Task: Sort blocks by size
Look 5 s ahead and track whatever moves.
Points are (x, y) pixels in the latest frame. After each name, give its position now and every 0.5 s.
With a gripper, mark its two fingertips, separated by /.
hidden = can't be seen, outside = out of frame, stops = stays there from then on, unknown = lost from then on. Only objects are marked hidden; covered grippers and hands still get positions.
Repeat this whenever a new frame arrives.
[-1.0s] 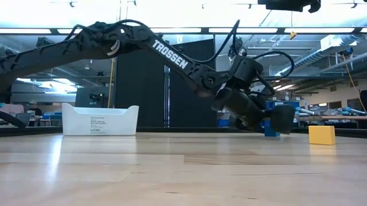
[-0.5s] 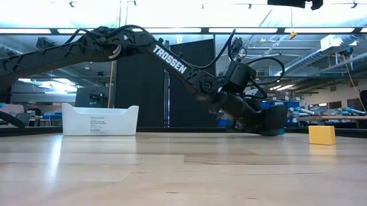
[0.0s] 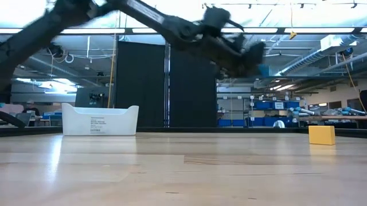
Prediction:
yellow block: (322, 135) (322, 135) (322, 135) (322, 135) (320, 133) (314, 125) hidden hidden hidden hidden hidden
robot's left gripper: (255, 77)/(262, 76) (152, 77)/(157, 76) (99, 103)/(108, 104) (115, 87)/(130, 83) (109, 55)/(117, 46) (100, 65)/(101, 55) (95, 61)/(89, 52) (90, 61)/(84, 55) (94, 56)/(94, 56) (98, 60)/(98, 60) (91, 50)/(91, 50)
robot's right gripper: outside (262, 13)/(263, 23) (264, 69)/(265, 73) (315, 121)/(315, 117) (325, 147)/(325, 141) (325, 122)/(321, 121) outside outside/(351, 57) (263, 47)/(263, 47) (281, 70)/(281, 70) (295, 65)/(295, 65)

